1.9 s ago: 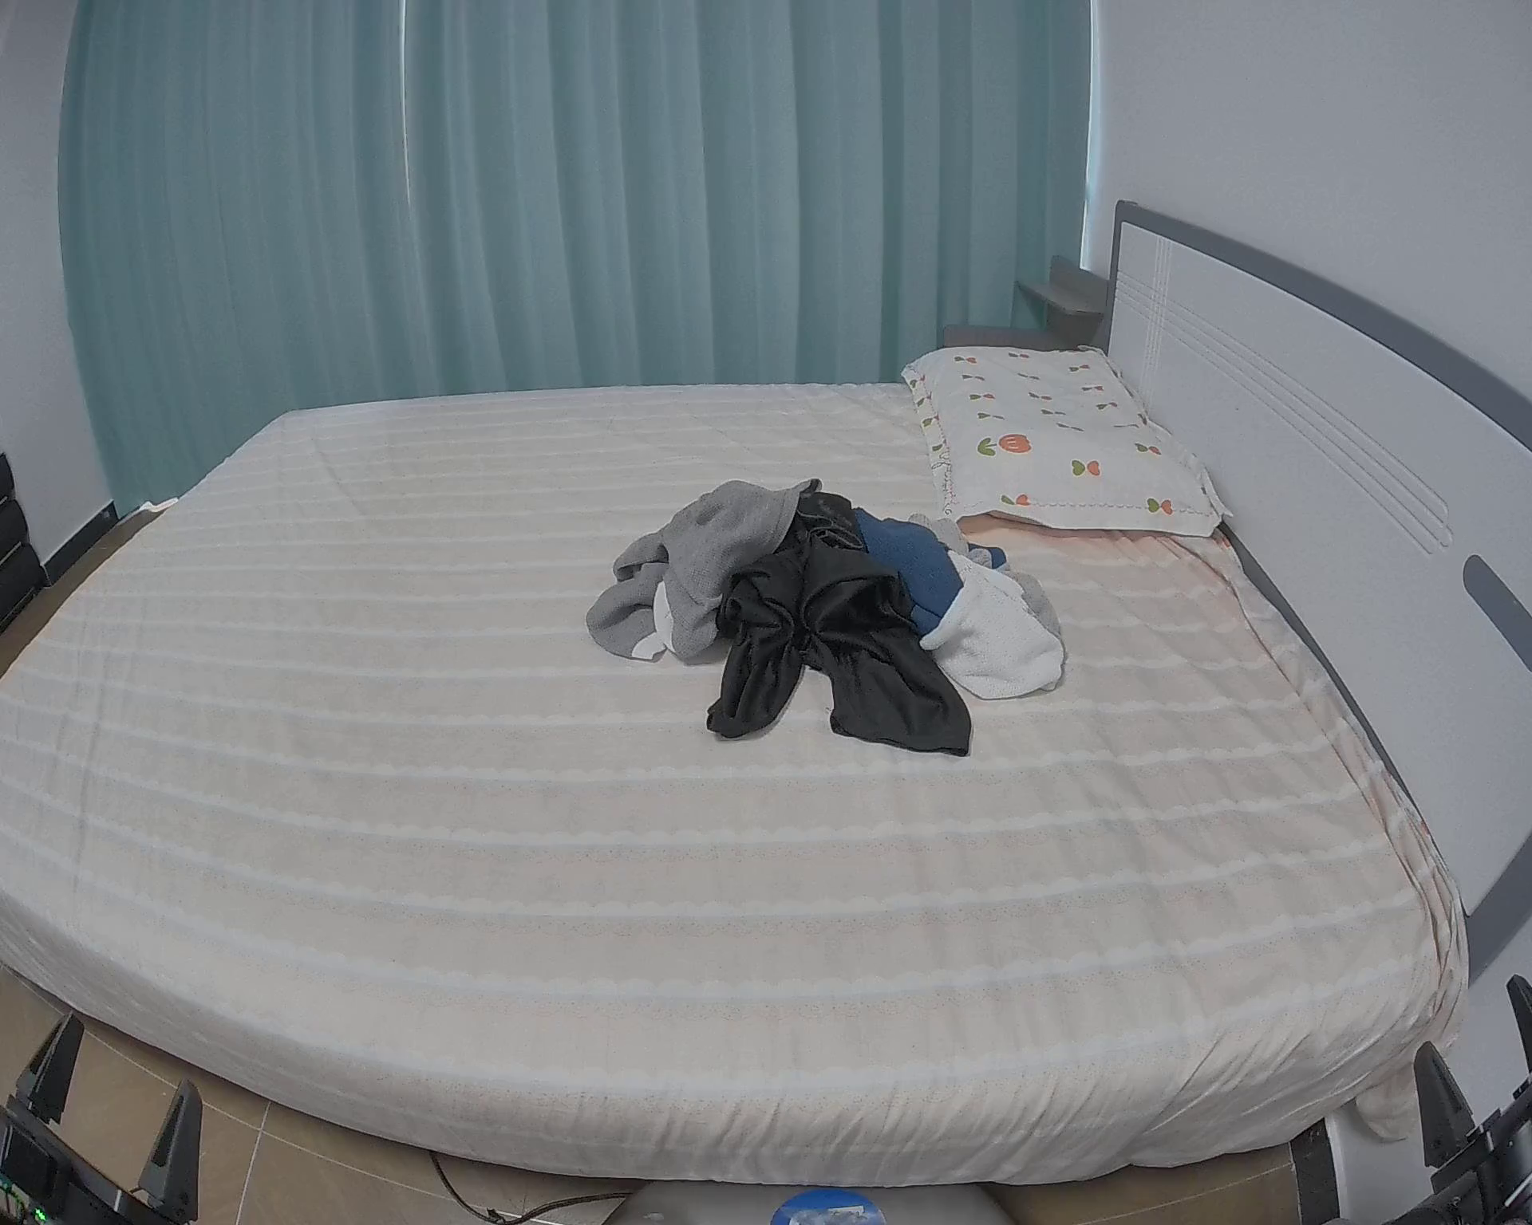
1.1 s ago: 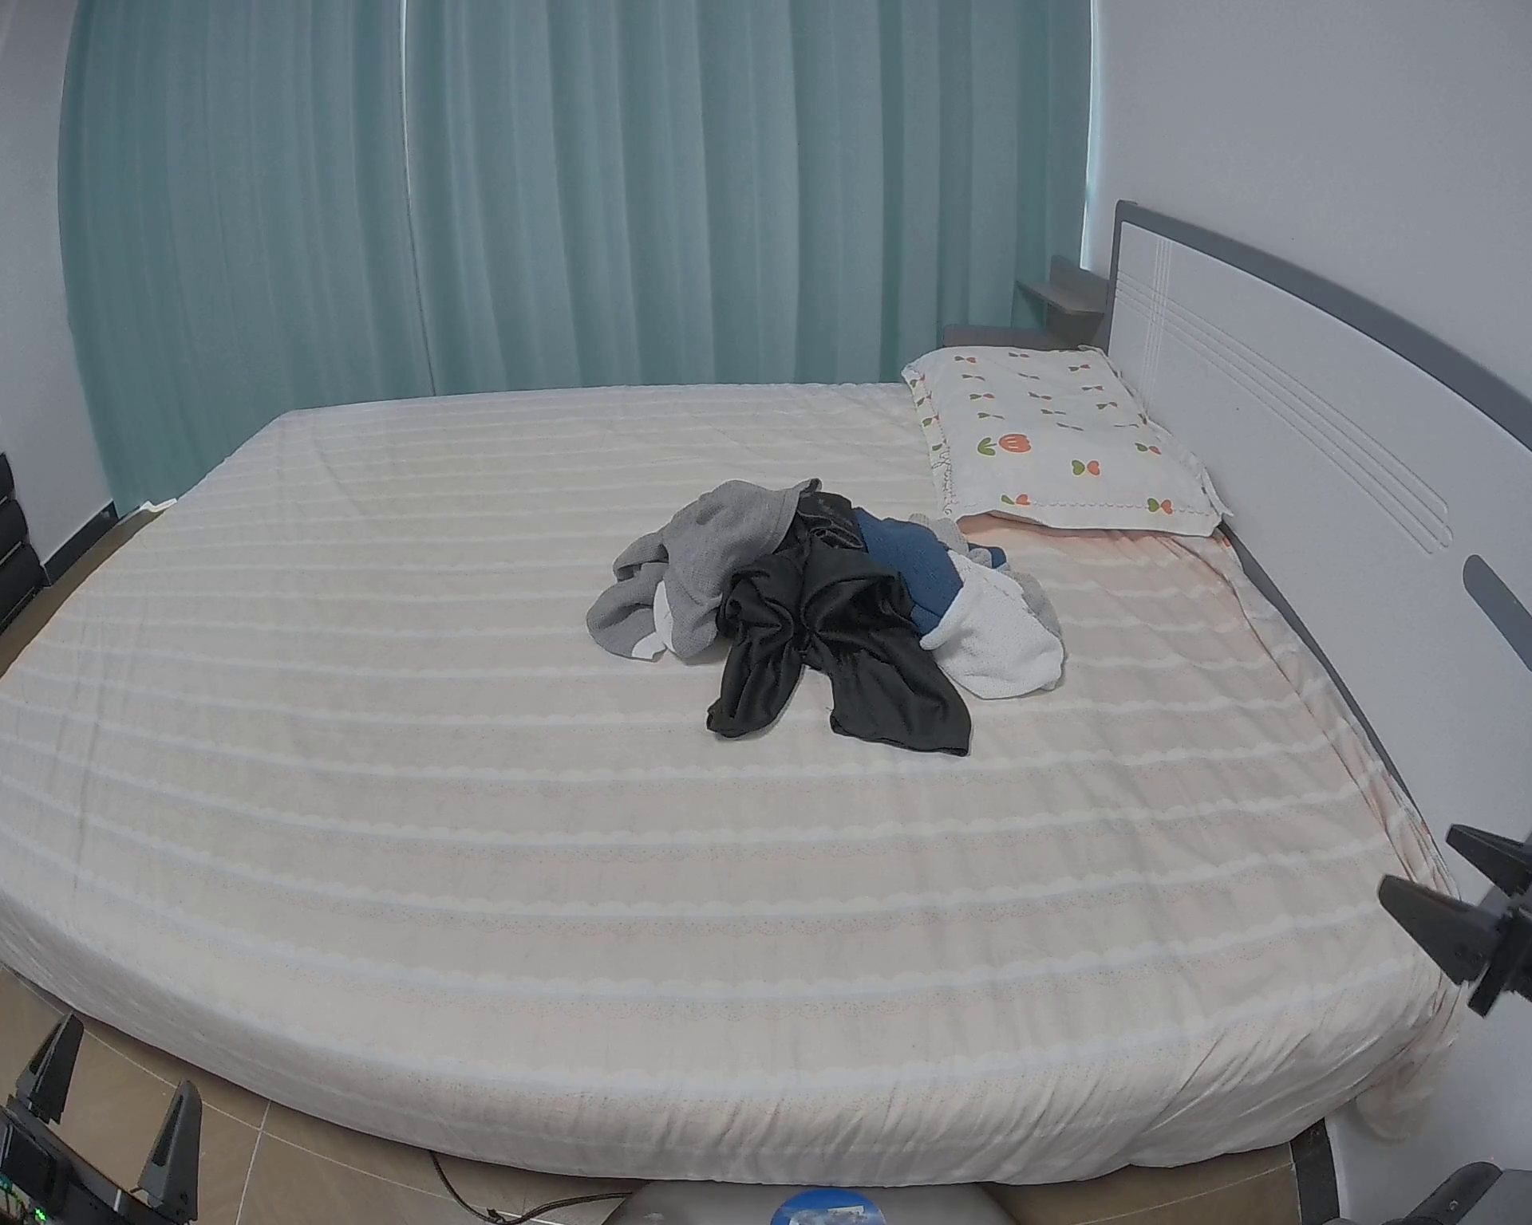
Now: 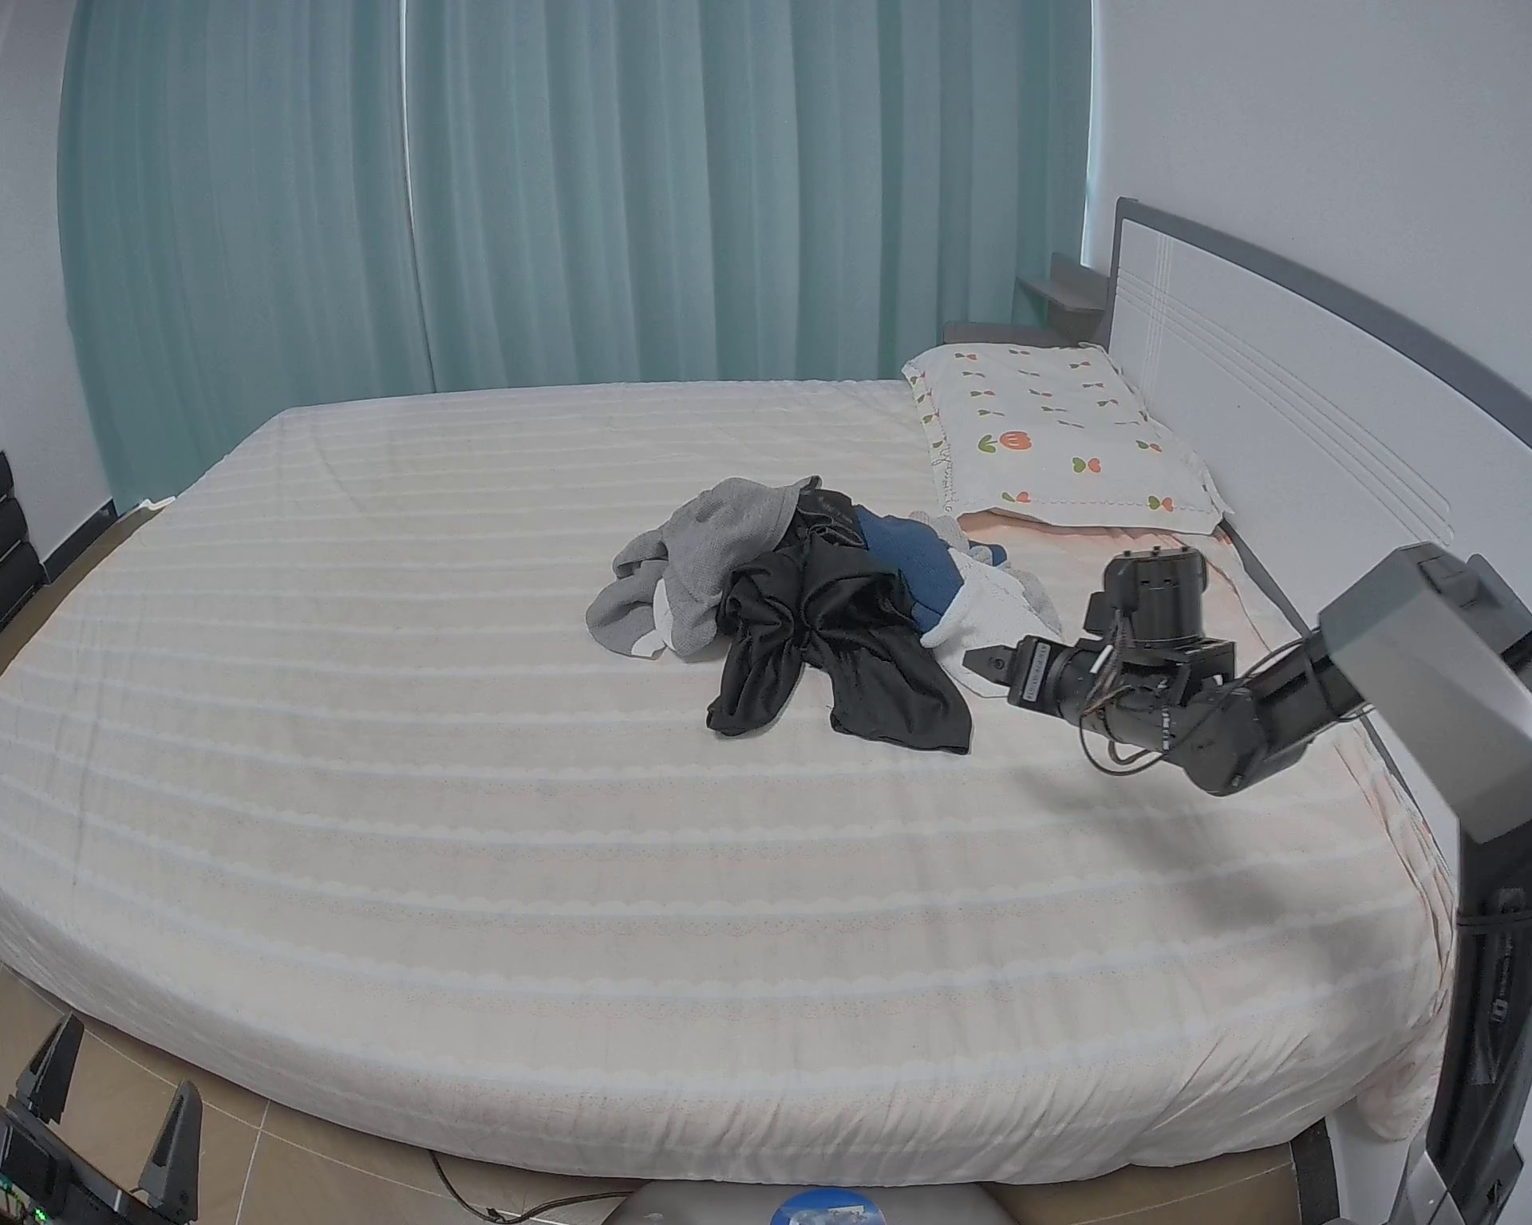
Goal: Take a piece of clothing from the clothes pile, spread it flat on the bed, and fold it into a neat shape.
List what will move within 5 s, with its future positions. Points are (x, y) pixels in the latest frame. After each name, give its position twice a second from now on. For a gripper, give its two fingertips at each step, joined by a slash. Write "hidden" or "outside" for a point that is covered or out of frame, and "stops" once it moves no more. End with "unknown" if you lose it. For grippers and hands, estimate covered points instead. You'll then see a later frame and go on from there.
black T-shirt: (835, 641) (835, 641) (835, 641) (835, 641) (834, 648) (843, 672) (877, 729) (891, 751) (904, 742) (909, 735) (914, 683)
robot's left gripper: (80, 1021)/(190, 1085) (80, 1021)/(190, 1085) (80, 1021)/(190, 1085) (80, 1021)/(190, 1085) (80, 1021)/(190, 1085) (80, 1021)/(190, 1085) (82, 1021)/(193, 1088) (34, 937)/(136, 1015) (191, 864)/(302, 926) (439, 830)/(561, 871) (630, 827)/(745, 857)
robot's right gripper: (963, 651)/(1049, 678) (911, 686)/(990, 717) (906, 698)/(978, 738) (936, 720)/(940, 722) (953, 728)/(957, 732) (952, 696)/(956, 700) (1031, 590)/(1032, 595) (1022, 609)/(1024, 612) (1048, 567)/(1049, 572) (1049, 547)/(1050, 551) (1014, 410)/(1016, 415)

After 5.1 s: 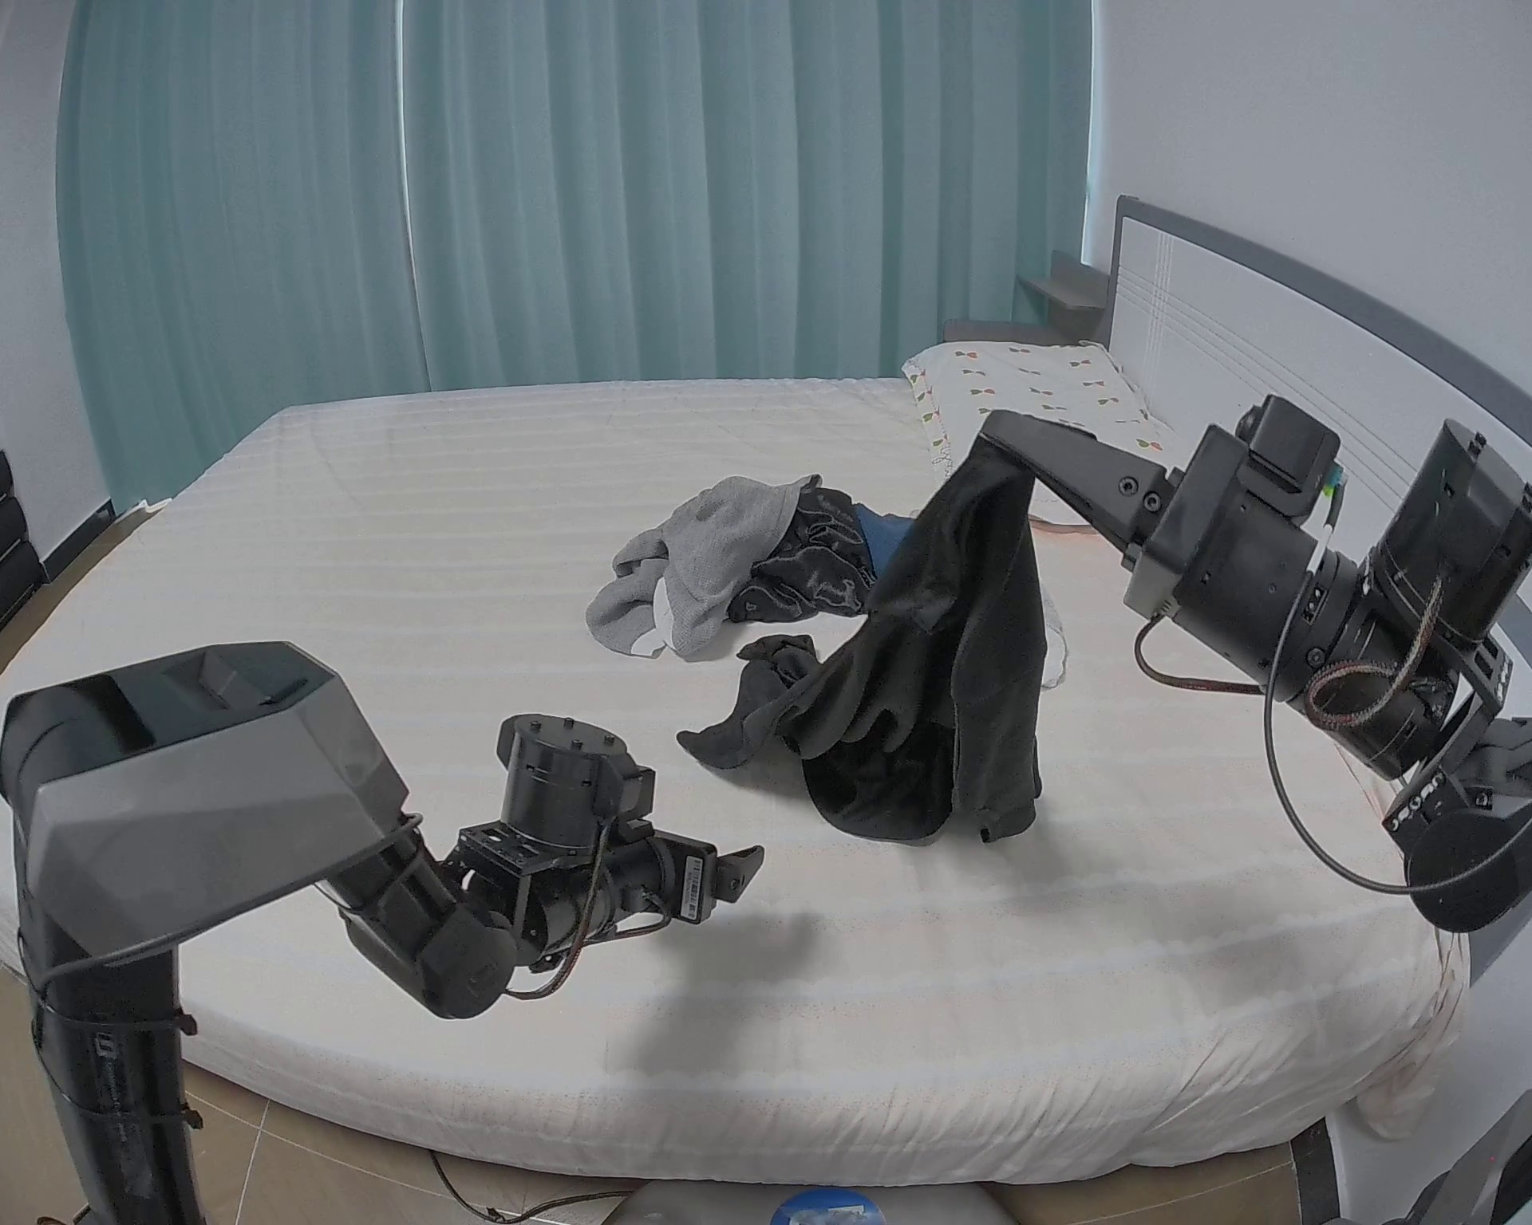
black T-shirt: (914, 670) (919, 648) (933, 666) (920, 740) (871, 794) (893, 749) (861, 800) (849, 802) (846, 802) (862, 798) (889, 791)
robot's left gripper: (645, 819)/(759, 848) (661, 780)/(769, 797) (724, 789)/(737, 789) (679, 804)/(685, 802) (564, 641)/(569, 636) (530, 644)/(534, 639) (558, 683)/(563, 678) (556, 687)/(561, 682) (550, 676)/(555, 670) stops
robot's right gripper: (995, 382)/(997, 388) (1014, 300)/(1015, 307) (1055, 327)/(1056, 333) (1039, 503)/(1041, 508) (1046, 533)/(1049, 536) (1130, 460)/(1132, 465) (1034, 575)/(1037, 578) (1028, 586)/(1031, 589) (1019, 598)/(1022, 601) (1014, 598)/(1017, 601) (1019, 586)/(1022, 589)

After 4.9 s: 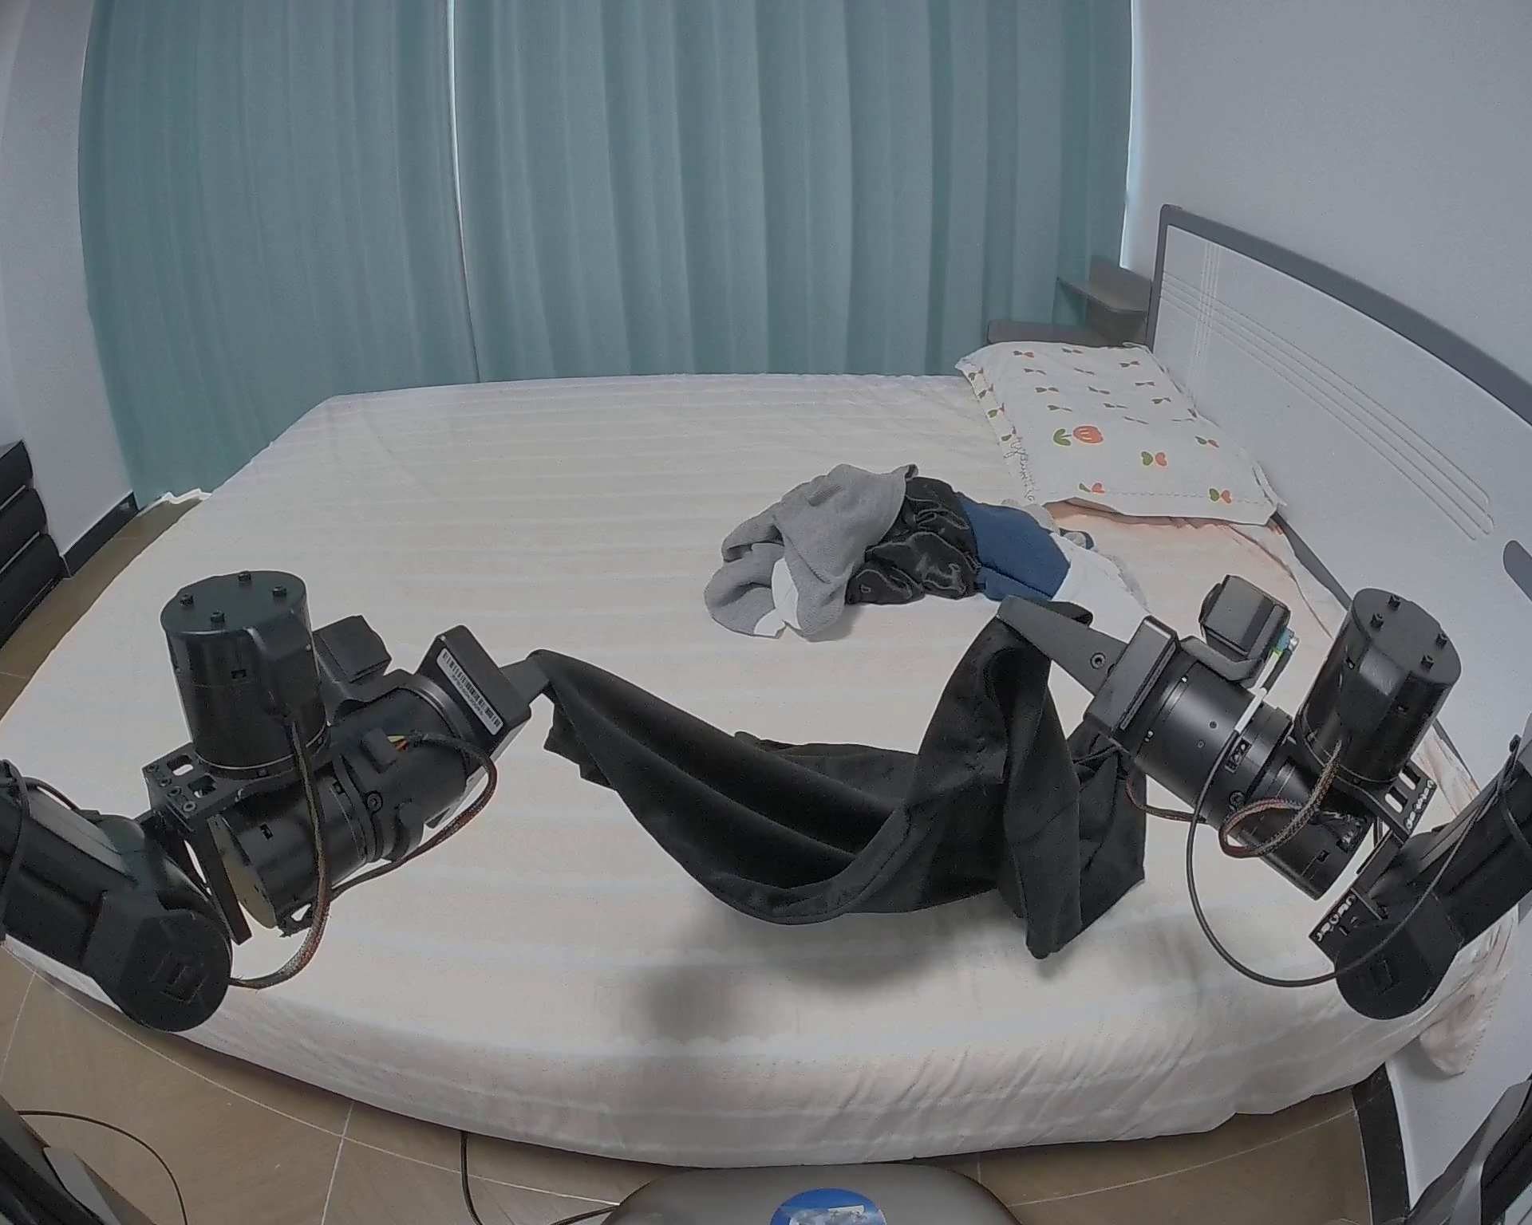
black T-shirt: (881, 794) (919, 778) (926, 776) (933, 774) (936, 774) (936, 778) (932, 758) (899, 717) (860, 655) (856, 668) (839, 742)
robot's left gripper: (549, 673)/(553, 668) (548, 673)/(552, 668) (542, 665)/(546, 659) (538, 669)/(543, 663) (536, 667)/(540, 662) (541, 672)/(545, 667) (537, 657)/(541, 651) (468, 563)/(472, 556) (433, 380)/(438, 372) (489, 426)/(493, 419) (538, 521)/(542, 516)
robot's right gripper: (1017, 590)/(1020, 593) (1031, 562)/(1034, 566) (1038, 547)/(1040, 551) (1054, 527)/(1057, 531) (1052, 528)/(1054, 531) (1054, 534)/(1057, 537) (1073, 512)/(1075, 516) (1186, 365)/(1187, 371) (1250, 31)/(1253, 38) (1110, 149)/(1114, 155) (1038, 281)/(1042, 285)

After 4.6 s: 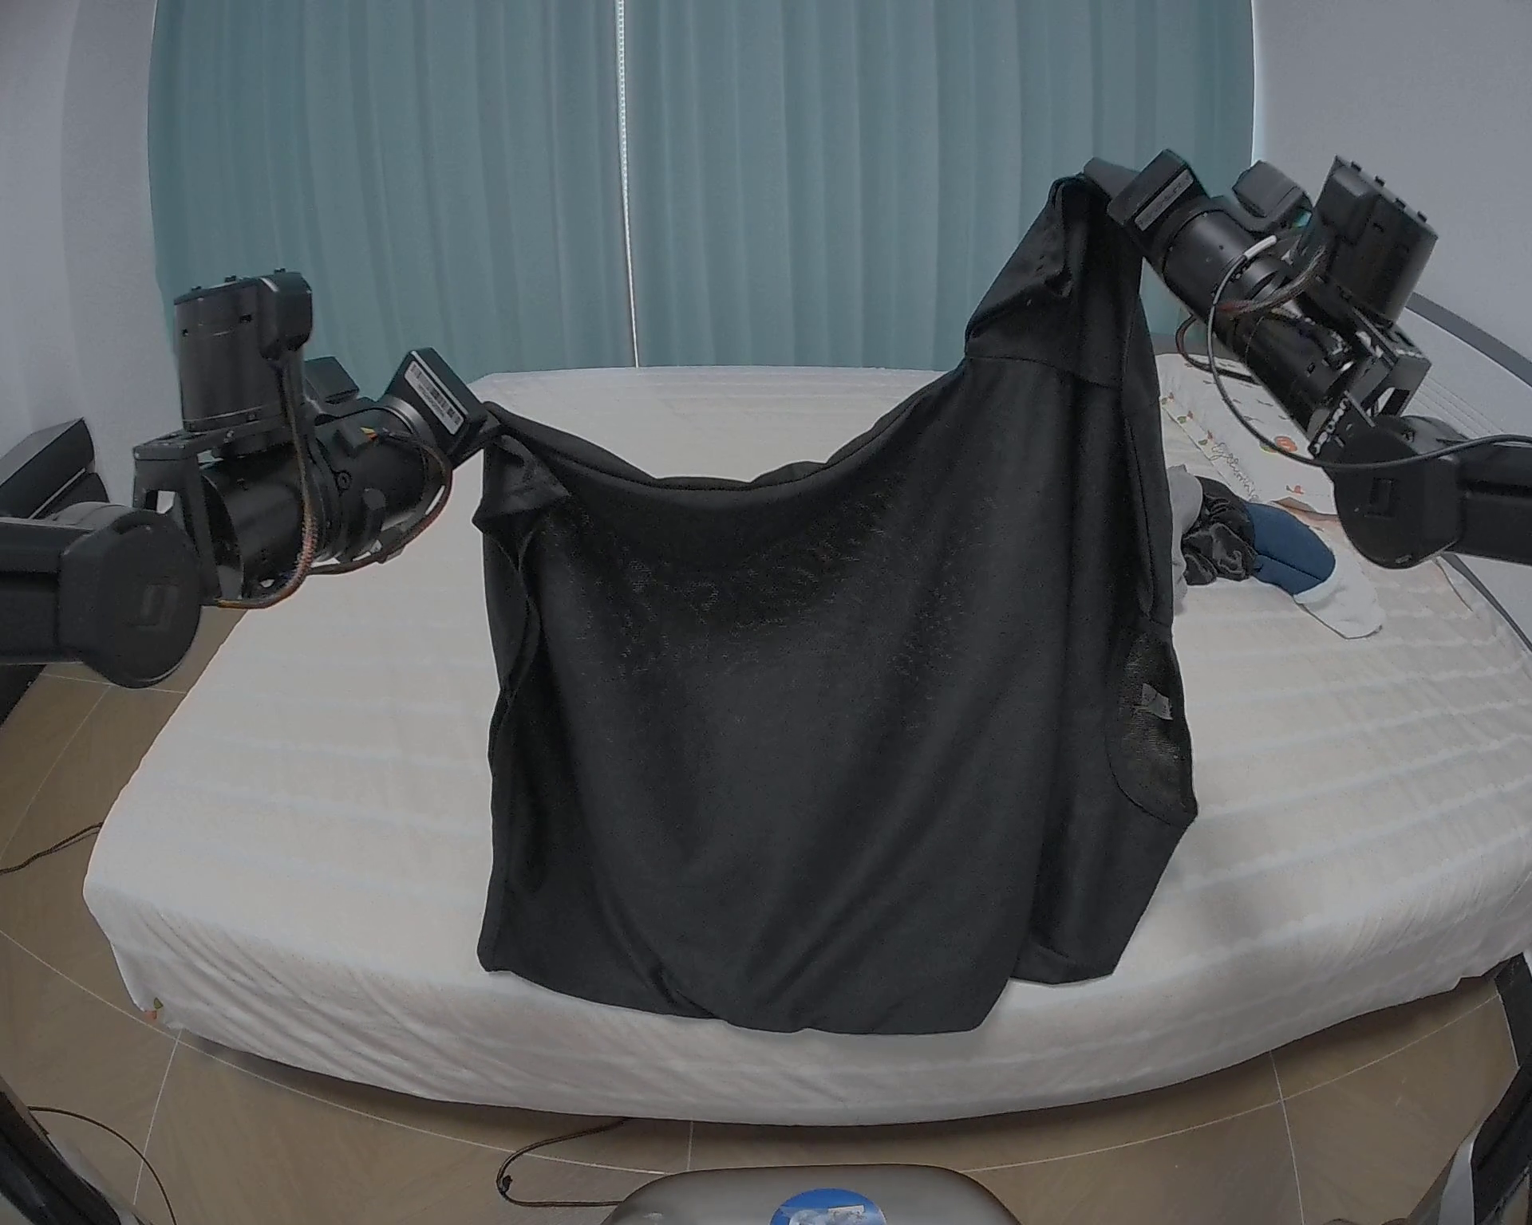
black T-shirt: (857, 675) (834, 759) (811, 844) (797, 898) (795, 906) (795, 907) (795, 907) (776, 905) (761, 931) (757, 945) (757, 945)
robot's left gripper: (501, 443)/(505, 437) (544, 541)/(548, 536) (583, 613)/(589, 607) (537, 722)/(603, 655) (498, 784)/(565, 718) (464, 785)/(524, 706) (489, 833)/(537, 740) (501, 842)/(550, 748) (491, 835)/(539, 742) (476, 789)/(528, 706) (487, 802)/(547, 737)
robot's right gripper: (1093, 176)/(1097, 181) (1023, 316)/(1028, 320) (1003, 455)/(1014, 463) (977, 601)/(1051, 642) (1008, 651)/(1075, 701) (1059, 666)/(1107, 745) (1067, 713)/(1111, 792) (1055, 725)/(1102, 803) (1038, 735)/(1087, 812) (1035, 741)/(1085, 817) (1029, 754)/(1079, 829)

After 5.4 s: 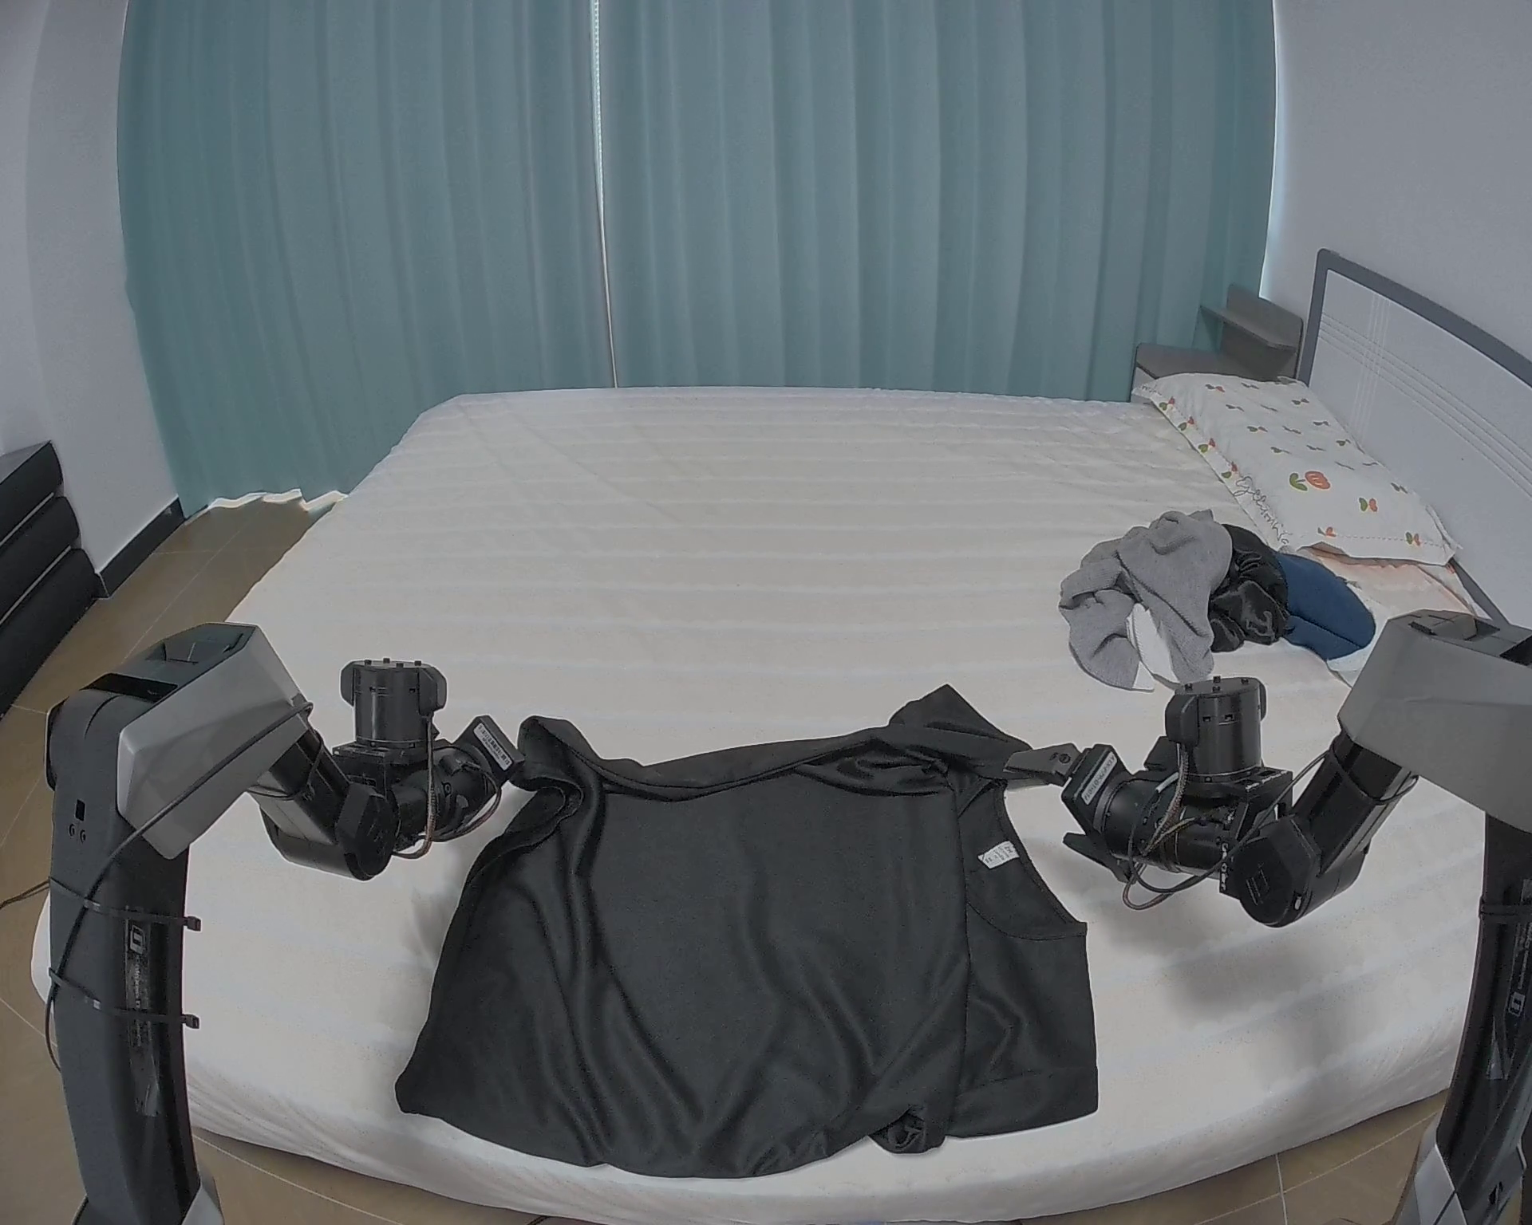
black T-shirt: (757, 945) (757, 945) (757, 945) (759, 938) (761, 933) (761, 933) (761, 933) (765, 928) (771, 921) (775, 907) (775, 907)
robot's left gripper: (508, 762)/(512, 758) (481, 699)/(485, 696) (482, 735)/(485, 731) (481, 750)/(483, 746) (485, 754)/(487, 750) (493, 746)/(495, 742) (502, 736)/(505, 732) (514, 749)/(516, 745) (512, 747)/(515, 743) (493, 771)/(526, 728) (496, 789)/(555, 730)
robot's right gripper: (1012, 750)/(1066, 822) (964, 710)/(1025, 776) (983, 706)/(998, 722) (986, 593)/(990, 597) (944, 625)/(1008, 666) (955, 700)/(1018, 742) (959, 723)/(1000, 751) (1000, 714)/(1003, 717) (1051, 679)/(1055, 682) (1098, 670)/(1101, 673) (1086, 676)/(1090, 678)

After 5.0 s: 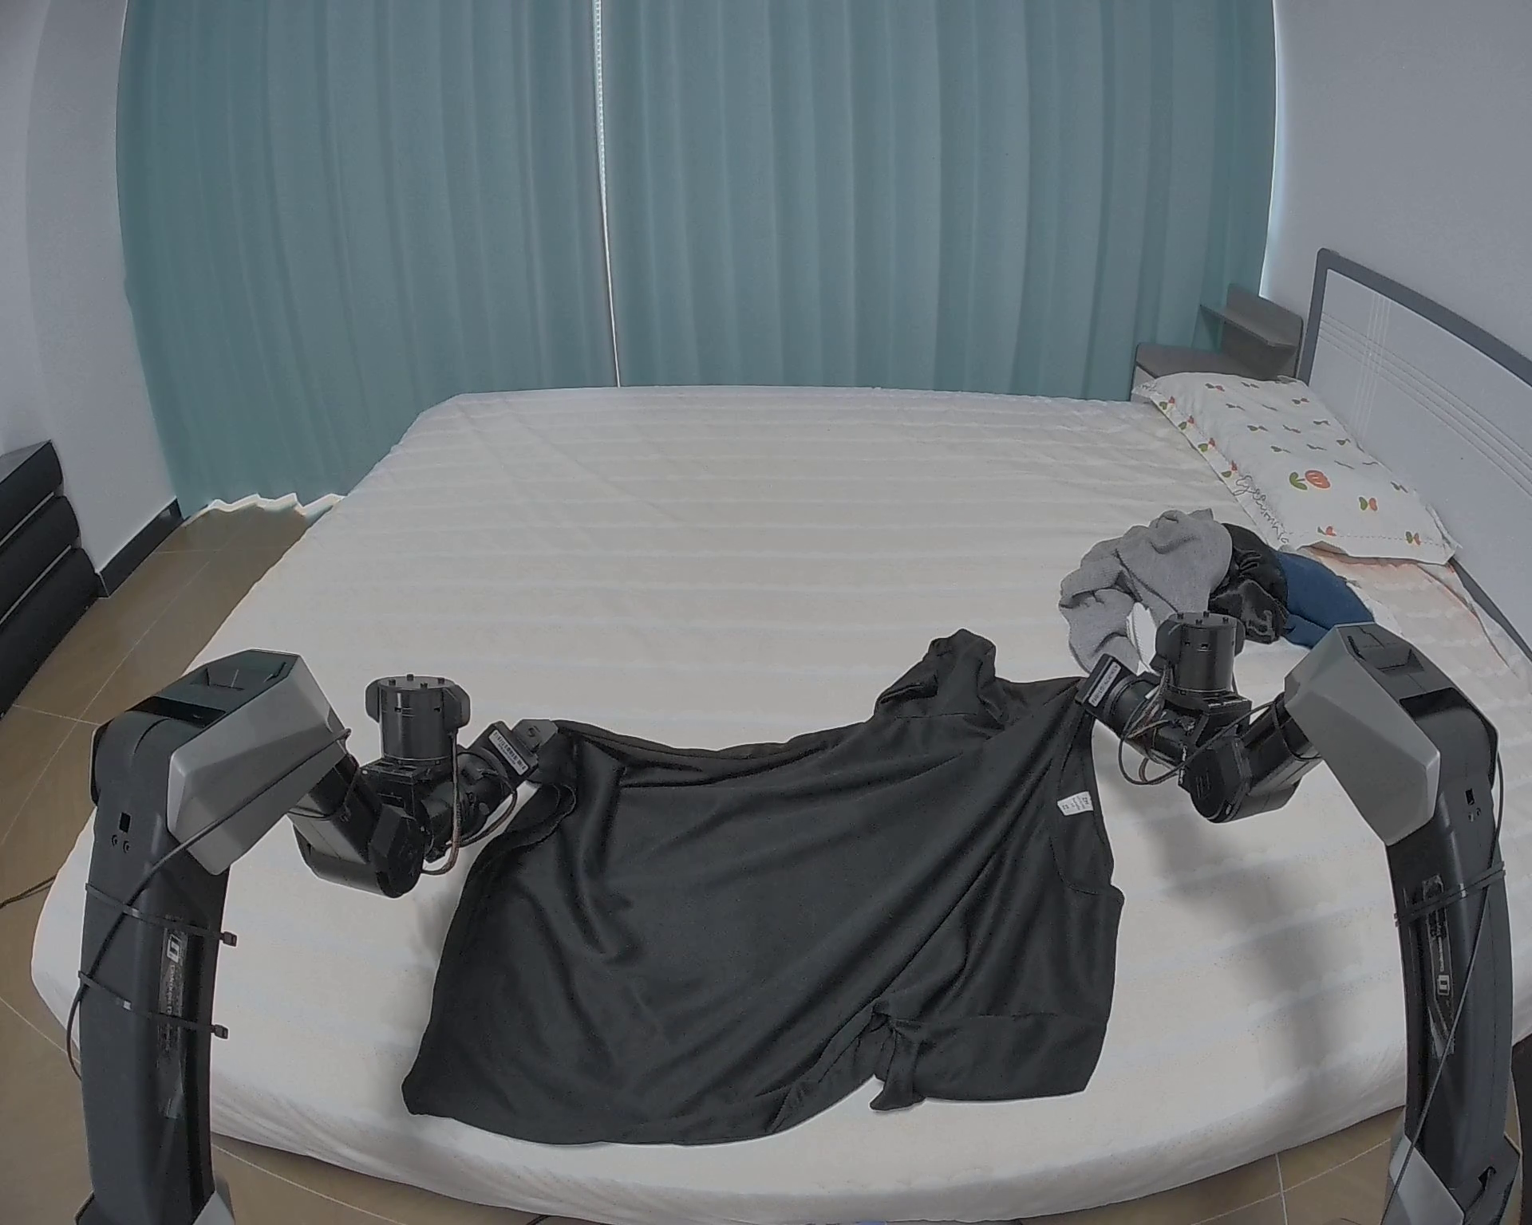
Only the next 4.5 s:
black T-shirt: (775, 907) (775, 904) (767, 889) (761, 882) (761, 885) (762, 879) (764, 849) (767, 824) (769, 808) (770, 793)
robot's left gripper: (496, 789)/(555, 730) (520, 724)/(524, 721) (450, 640)/(453, 636) (435, 684)/(474, 622) (427, 718)/(471, 649) (408, 766)/(456, 691) (414, 884)/(460, 802) (405, 956)/(468, 889) (430, 956)/(489, 890) (434, 947)/(494, 884)
robot's right gripper: (1086, 676)/(1090, 678) (1078, 669)/(1081, 672) (1078, 669)/(1081, 671) (1056, 689)/(1063, 694) (1048, 660)/(1108, 708) (1088, 736)/(1147, 799) (1084, 827)/(1137, 896) (1078, 848)/(1131, 917) (1065, 862)/(1119, 929) (1051, 869)/(1108, 933)

